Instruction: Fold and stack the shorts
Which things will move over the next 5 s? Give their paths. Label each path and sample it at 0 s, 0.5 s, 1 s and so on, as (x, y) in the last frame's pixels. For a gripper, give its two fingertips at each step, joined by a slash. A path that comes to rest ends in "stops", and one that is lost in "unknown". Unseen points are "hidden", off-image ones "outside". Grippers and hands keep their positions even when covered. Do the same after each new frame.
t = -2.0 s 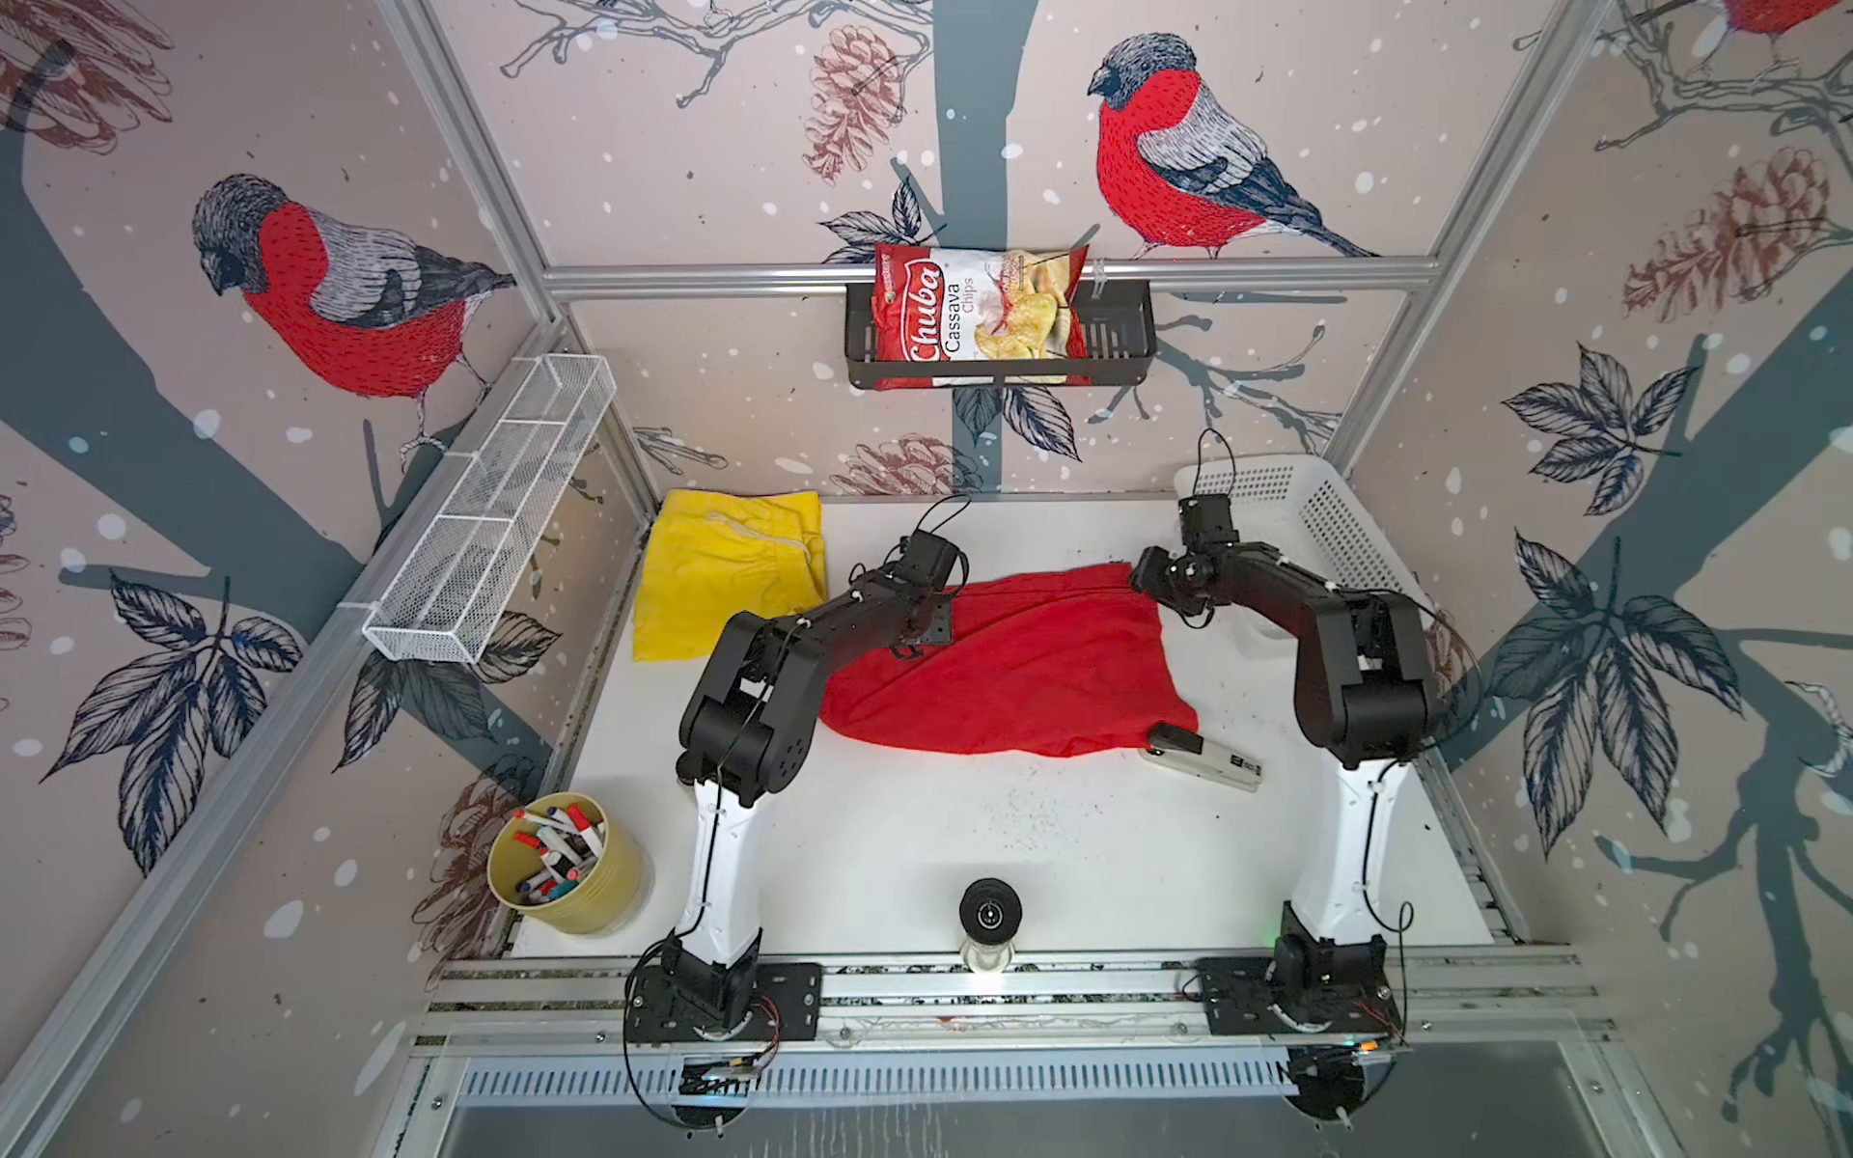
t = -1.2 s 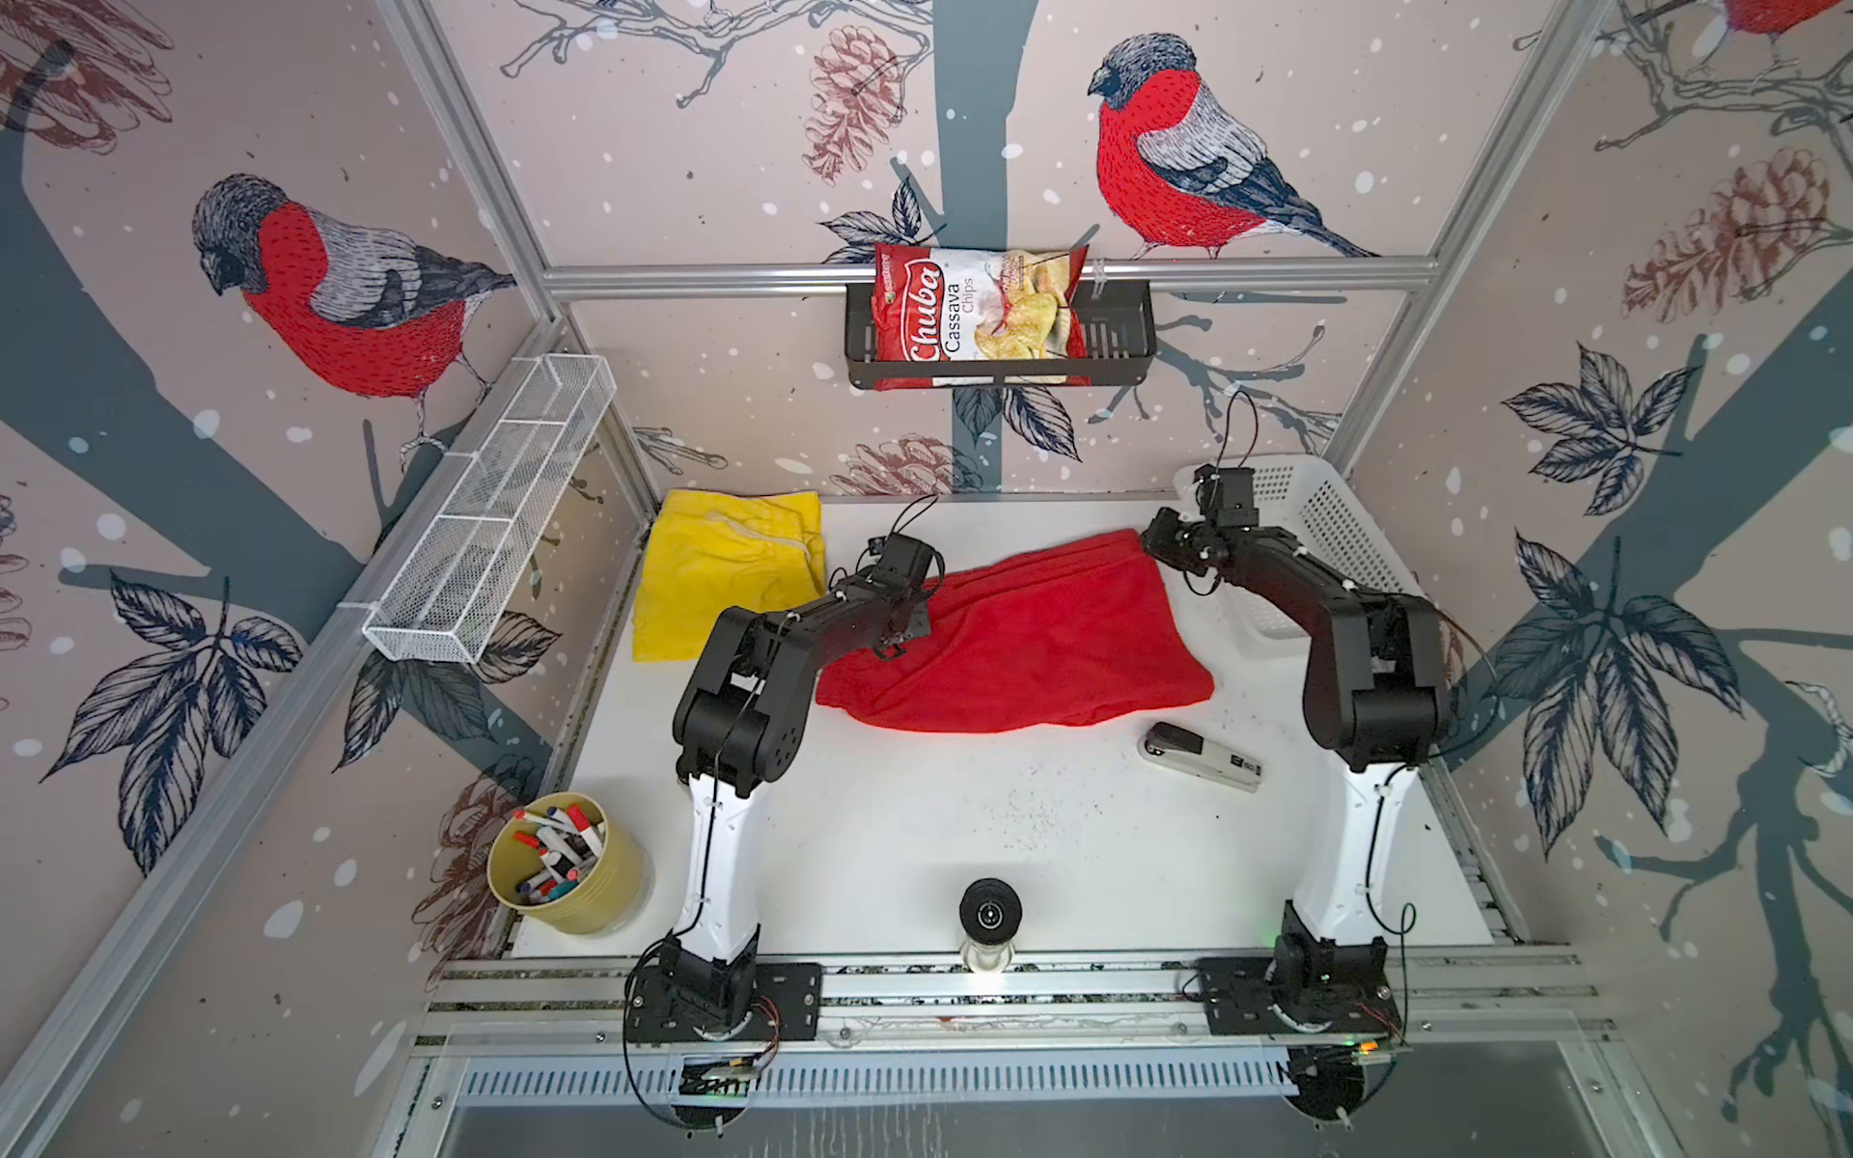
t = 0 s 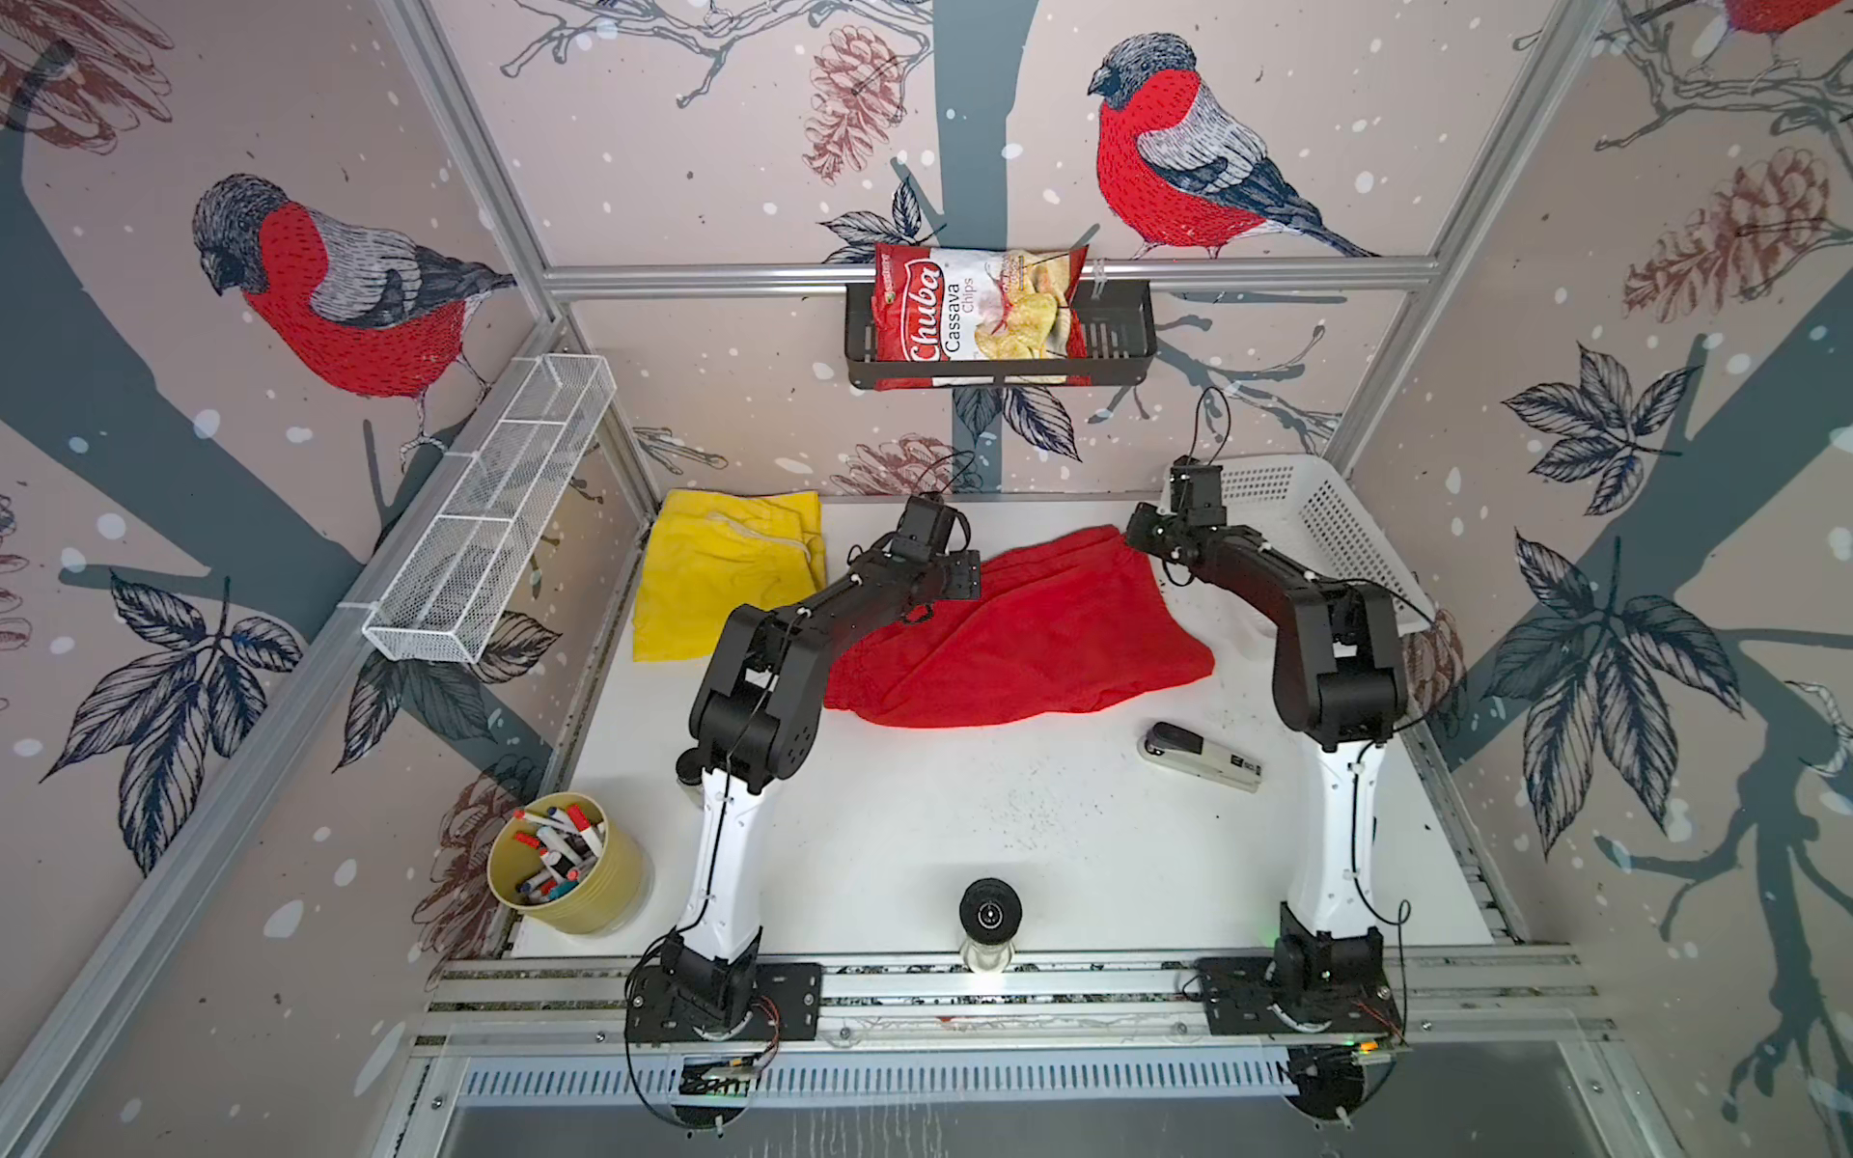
red shorts: (1025, 634) (1025, 634) (1022, 632) (1010, 621) (1007, 614) stops
robot's left gripper: (930, 574)/(977, 572) (947, 583)/(986, 588) (968, 584)/(970, 584) (931, 552)/(933, 552) (930, 562)/(932, 562) (930, 562)/(932, 562) (930, 559)/(932, 559) (885, 532)/(930, 530) (878, 634)/(922, 629) (859, 694)/(903, 686) (862, 686)/(906, 678)
robot's right gripper: (1132, 526)/(1137, 528) (1132, 529)/(1137, 532) (1136, 529)/(1142, 531) (1137, 506)/(1147, 511) (1095, 525)/(1118, 533) (1093, 523)/(1094, 523) (1095, 518)/(1096, 518) (1096, 529)/(1098, 530) (1112, 628)/(1115, 629) (1168, 650)/(1171, 652) (1149, 627)/(1166, 640)

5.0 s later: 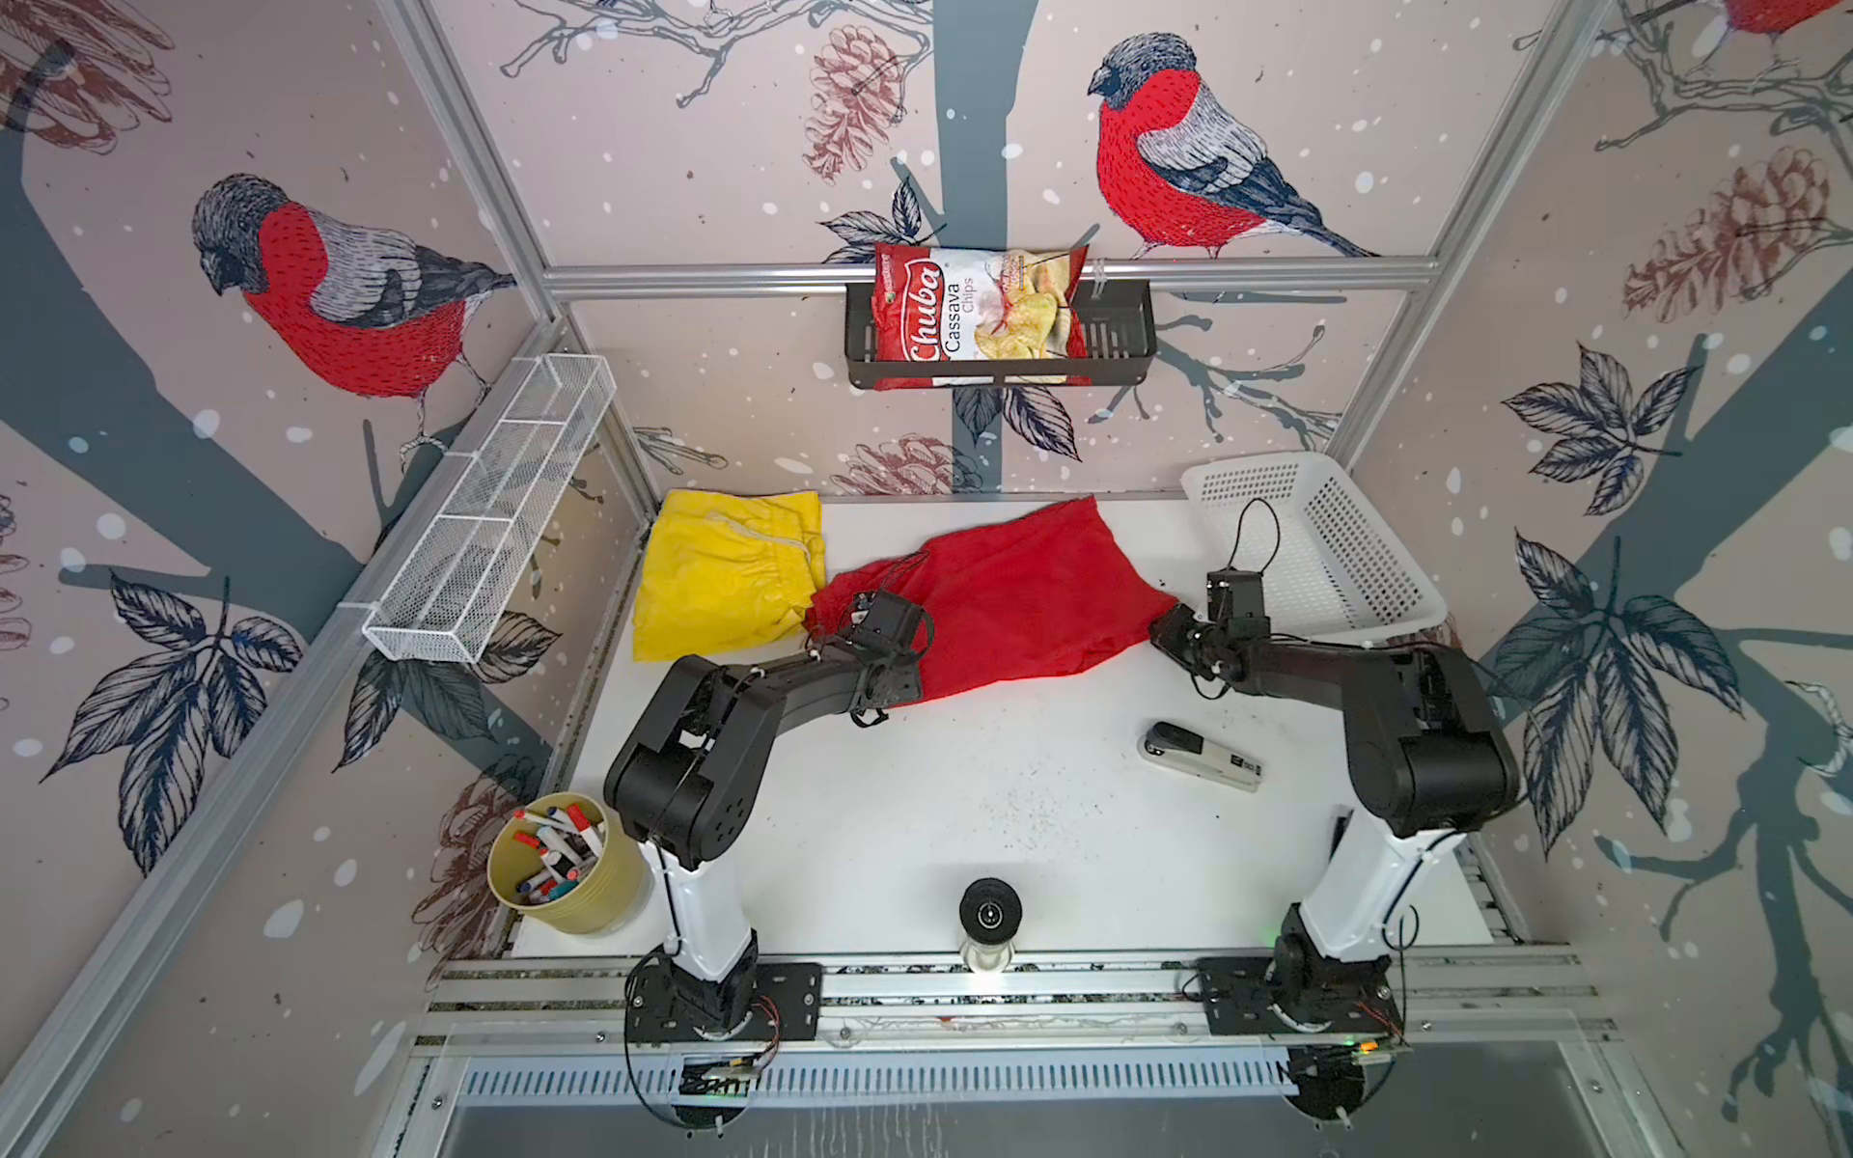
robot's left gripper: (862, 686)/(906, 678) (865, 679)/(906, 672) (863, 670)/(903, 661) (860, 697)/(909, 688) (776, 719)/(830, 693) (799, 717)/(847, 685) (843, 685)/(846, 683) (849, 665)/(852, 664) stops
robot's right gripper: (1149, 627)/(1166, 640) (1152, 618)/(1153, 619) (1167, 616)/(1177, 623) (1147, 595)/(1175, 606) (911, 628)/(965, 592) (872, 658)/(906, 620) (889, 668)/(925, 633) (848, 695)/(887, 637) (843, 679)/(881, 625) (858, 680)/(895, 623) (869, 651)/(880, 637)

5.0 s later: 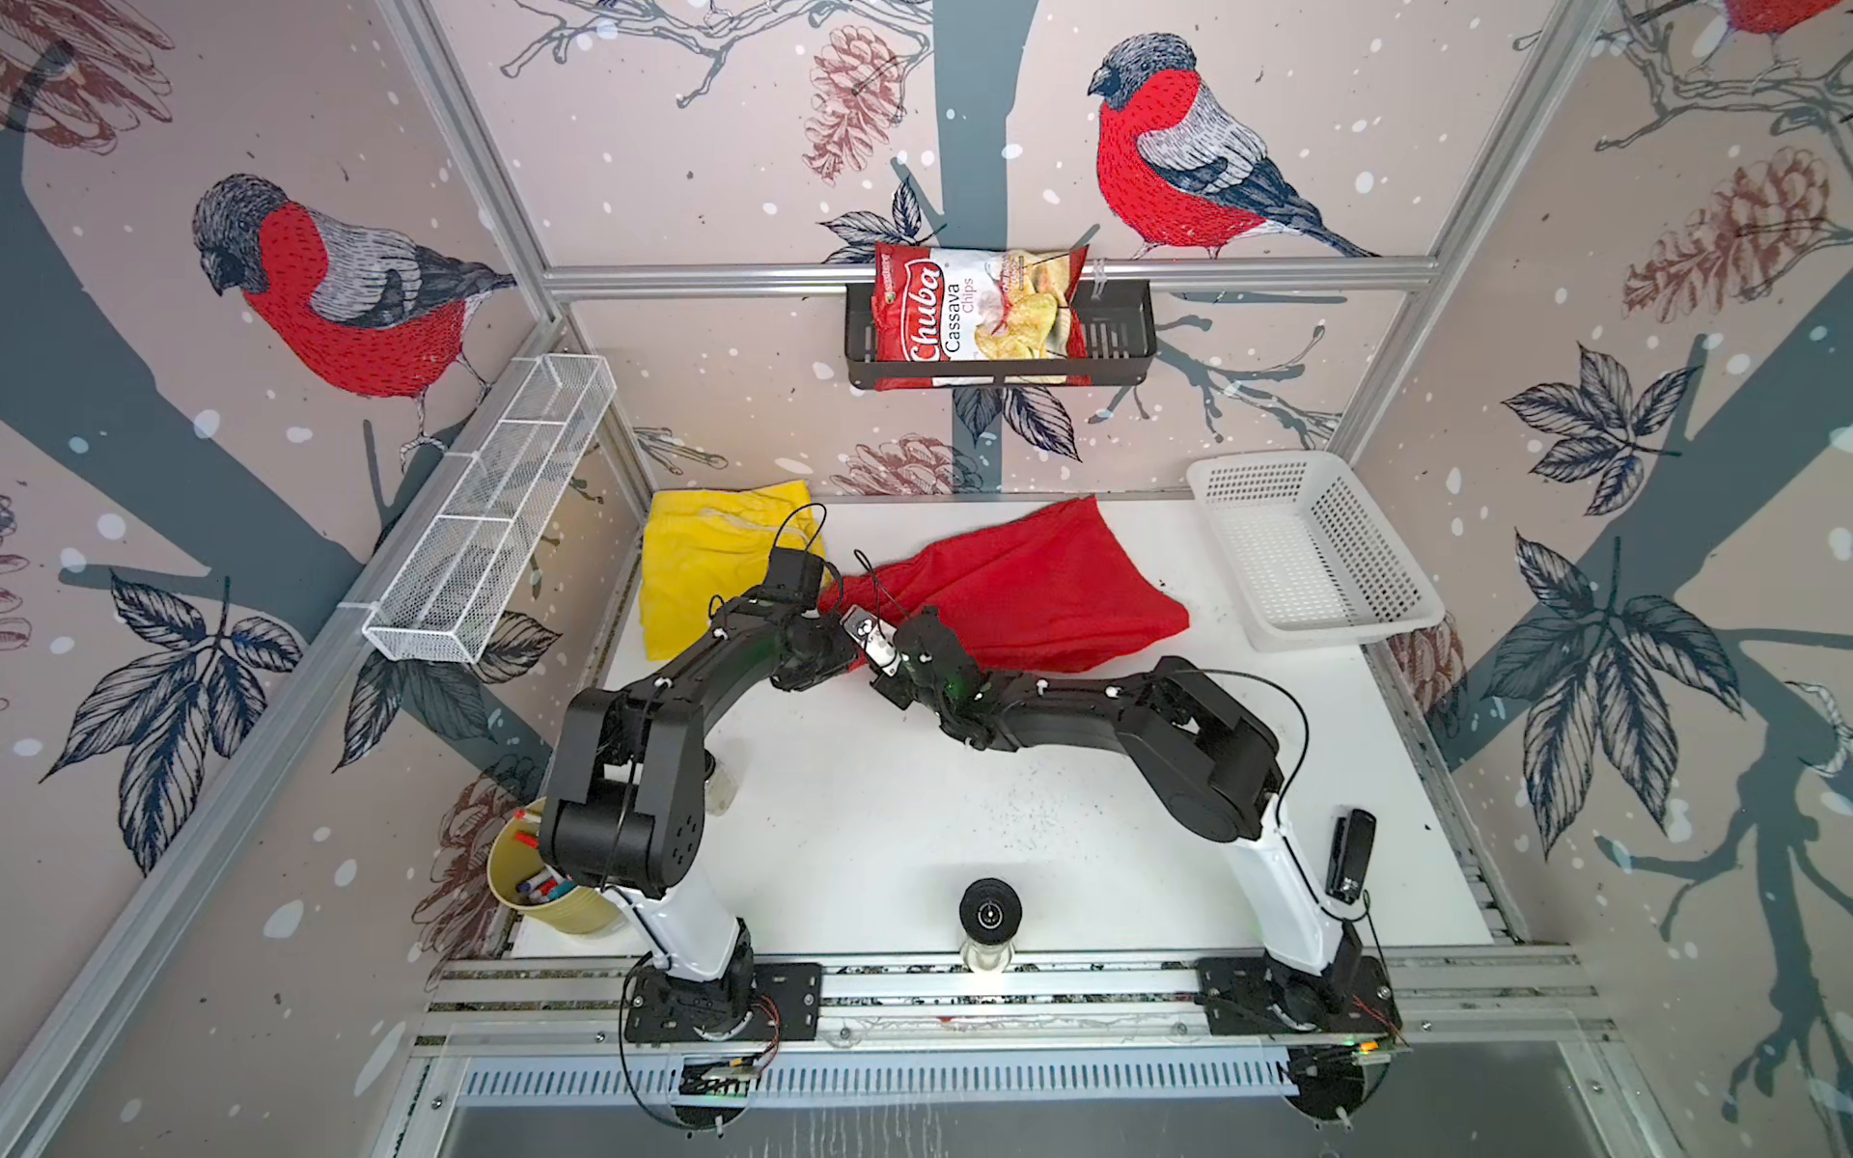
red shorts: (1016, 596) (1016, 593) (1016, 593) (1016, 593) (1016, 599) (981, 603) (951, 607) (956, 620) stops
robot's left gripper: (838, 665)/(848, 660) (807, 707)/(856, 665) (834, 695)/(852, 647) (860, 672)/(863, 628) (852, 635)/(854, 626) (828, 600)/(832, 596) (811, 588)/(816, 585) (838, 565)/(844, 563) stops
robot's right gripper: (869, 651)/(880, 637) (890, 660)/(895, 653) (891, 662)/(892, 661) (890, 662)/(890, 661) (891, 686)/(898, 679) (940, 649)/(979, 626) (930, 662)/(932, 661) (894, 708)/(895, 708) (951, 581)/(952, 581) (882, 640)/(883, 640) (935, 575)/(936, 575)

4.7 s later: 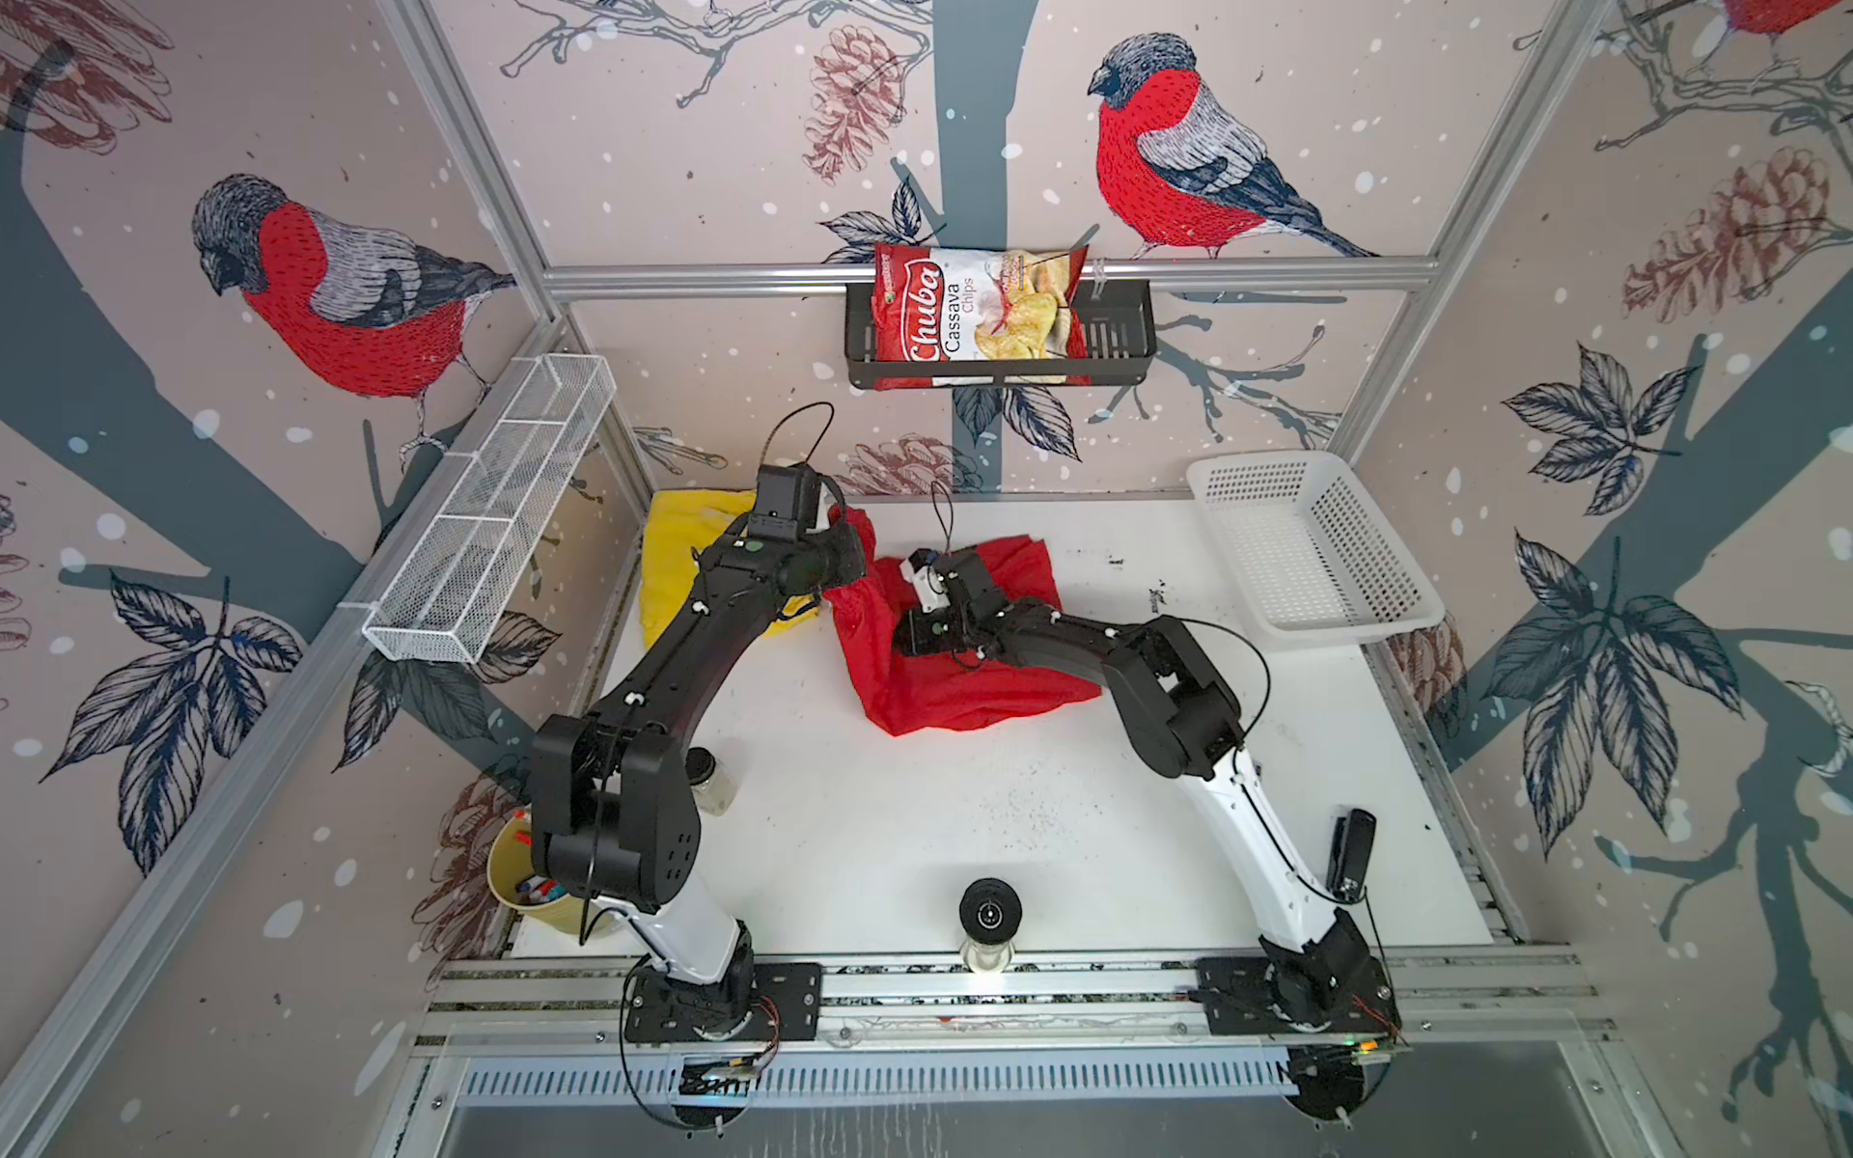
red shorts: (958, 634) (957, 634) (964, 630) (973, 624) (962, 621) (946, 621) (954, 628) (970, 638) (970, 640) (986, 651) (1000, 661)
robot's left gripper: (848, 557)/(855, 555) (848, 573)/(854, 571) (848, 568)/(854, 567) (849, 565)/(855, 563) (848, 529)/(855, 528) (838, 521)/(845, 521) (879, 515)/(886, 515) (921, 549)/(928, 550) (922, 533)/(929, 533) (962, 569)/(995, 568) (1027, 581)/(1070, 573)
robot's right gripper: (889, 632)/(890, 632) (911, 590)/(912, 590) (887, 608)/(888, 608) (940, 564)/(941, 565) (934, 585)/(934, 585) (968, 651)/(970, 651) (937, 703)/(938, 703) (1024, 658)/(1025, 658) (1028, 705)/(1029, 706) (1034, 715)/(1035, 715) (1071, 712)/(1080, 715)

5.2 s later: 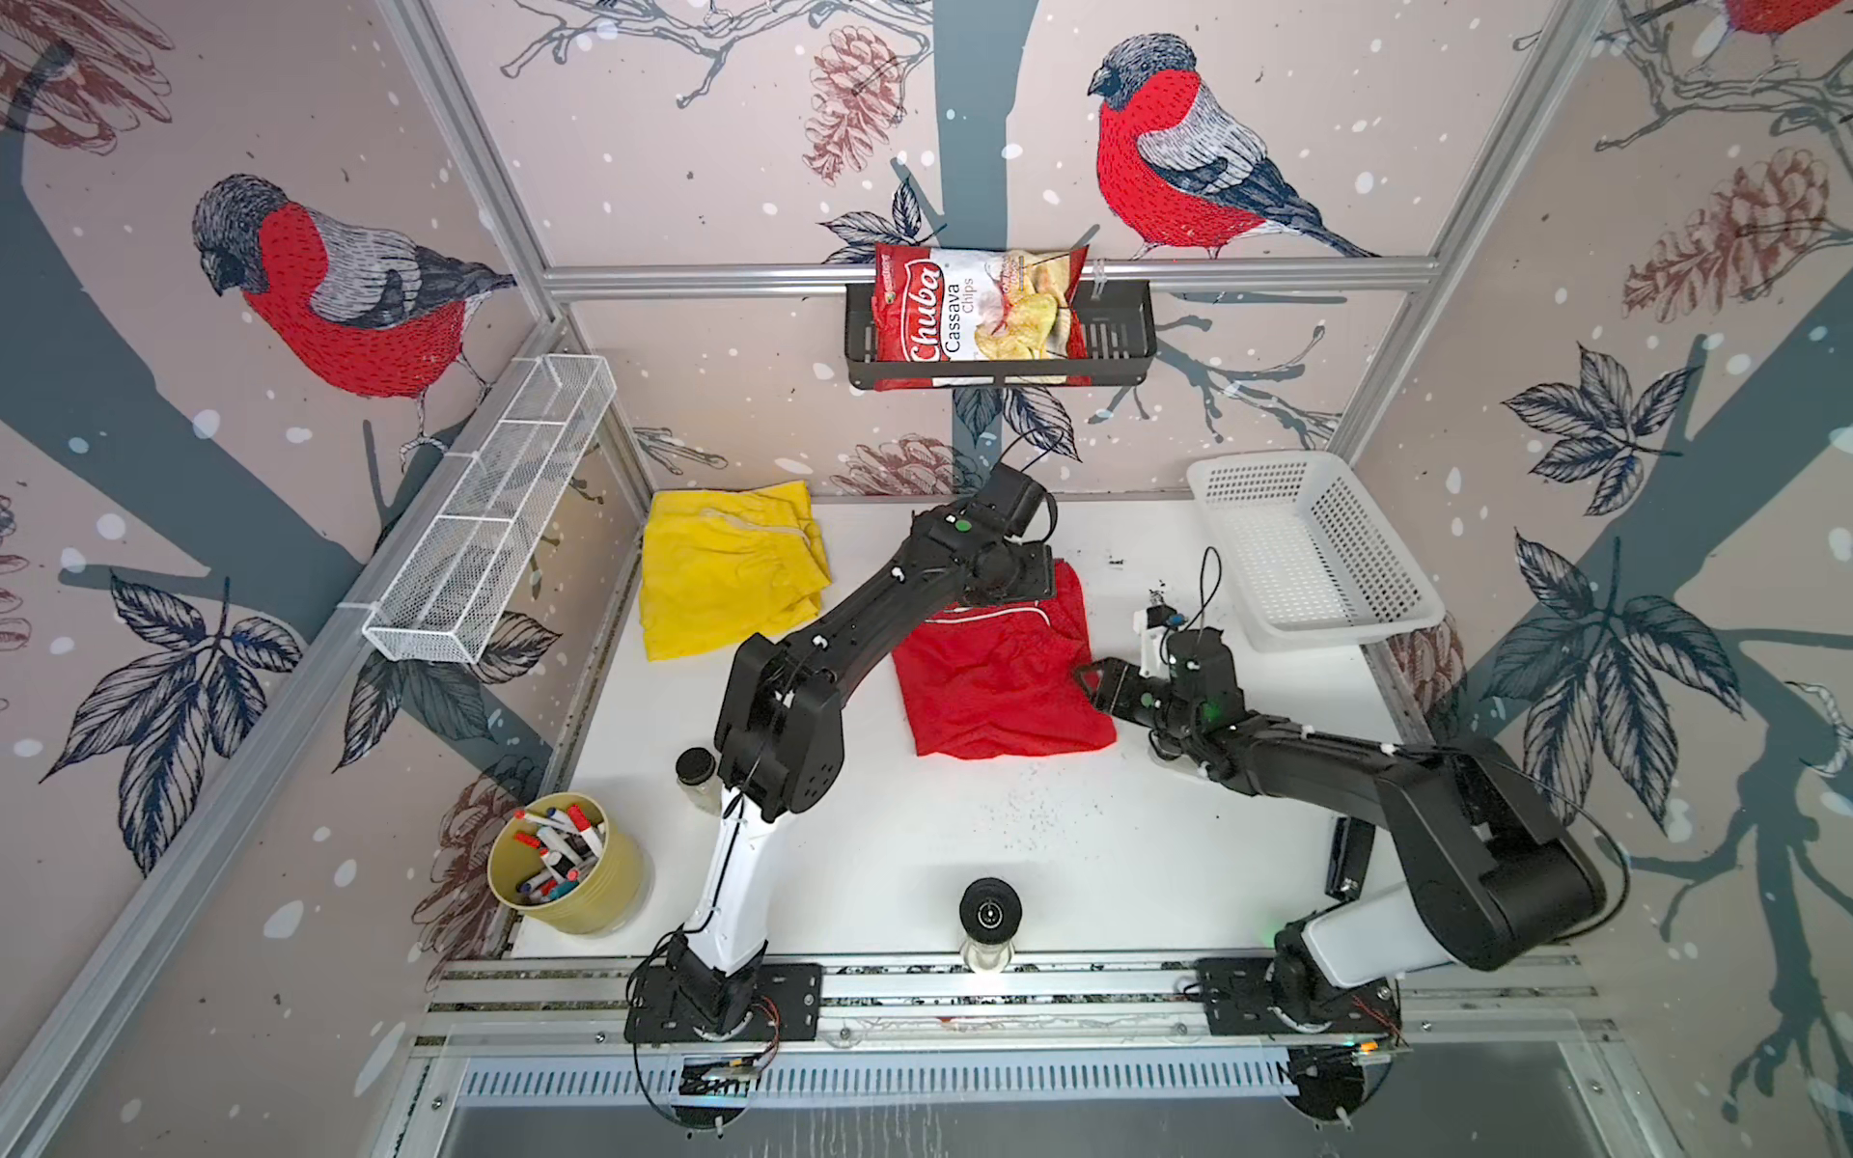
red shorts: (1002, 663) (1002, 660) (1016, 663) (1029, 673) (1031, 679) (1026, 680) (1037, 669) (1034, 669) (1034, 669) (1034, 669) (987, 617)
grey and black stapler: (1210, 758) (1213, 758) (1213, 758) (1227, 761) (1244, 764) stops
robot's left gripper: (1007, 590)/(1051, 584) (963, 668)/(998, 672) (928, 659)/(968, 660) (932, 666)/(971, 667) (933, 654)/(973, 655) (920, 659)/(961, 659) (914, 655)/(953, 655) (910, 655)/(952, 654) (908, 670)/(956, 664) (950, 670)/(956, 668) (904, 557)/(906, 556)
robot's right gripper: (1075, 672)/(1099, 680) (1052, 628)/(1084, 642) (1053, 619)/(1055, 620) (1076, 714)/(1087, 720) (1084, 616)/(1115, 627) (1059, 617)/(1061, 618) (1102, 614)/(1103, 614) (1105, 621)/(1122, 626) (1166, 594)/(1201, 608) (1173, 598)/(1210, 613) (1158, 604)/(1195, 620)

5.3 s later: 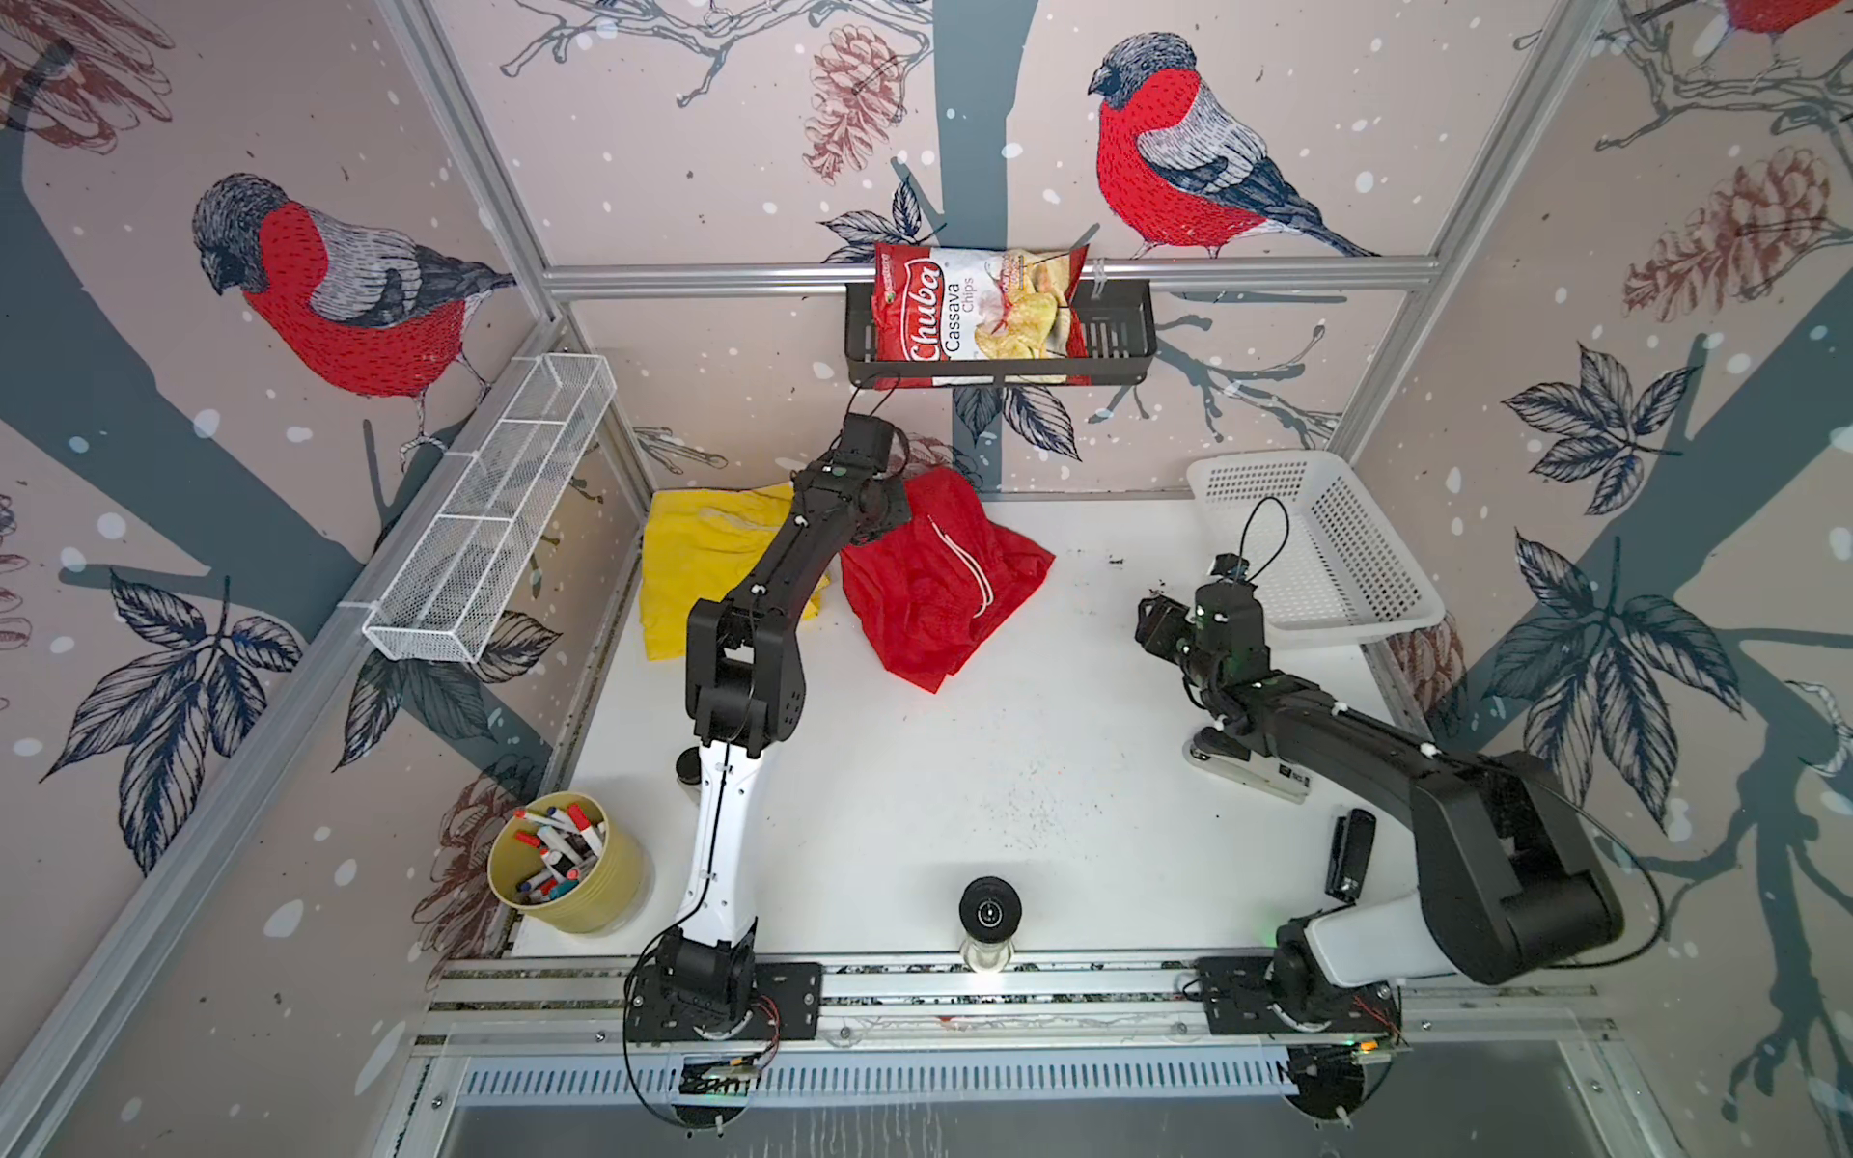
red shorts: (938, 573) (877, 553) (832, 541) (805, 536) (785, 539) (775, 546) (765, 552) (754, 562) stops
robot's left gripper: (882, 513)/(884, 513) (833, 479)/(835, 478) (793, 453)/(796, 452) (774, 446)/(776, 445) (746, 442)/(748, 441) (707, 502)/(710, 501) (686, 520)/(688, 519) (628, 548)/(675, 526) (721, 557)/(758, 548) (772, 558)/(815, 552) (727, 617)/(798, 587)
robot's right gripper: (1143, 604)/(1177, 619) (1122, 606)/(1156, 619) (1119, 615)/(1153, 628) (1113, 618)/(1146, 630) (1110, 622)/(1145, 634) (1107, 626)/(1141, 638) (1107, 631)/(1141, 643) (1110, 639)/(1144, 651) (1114, 634)/(1148, 646) (1132, 644)/(1170, 658) (1188, 617)/(1252, 648)

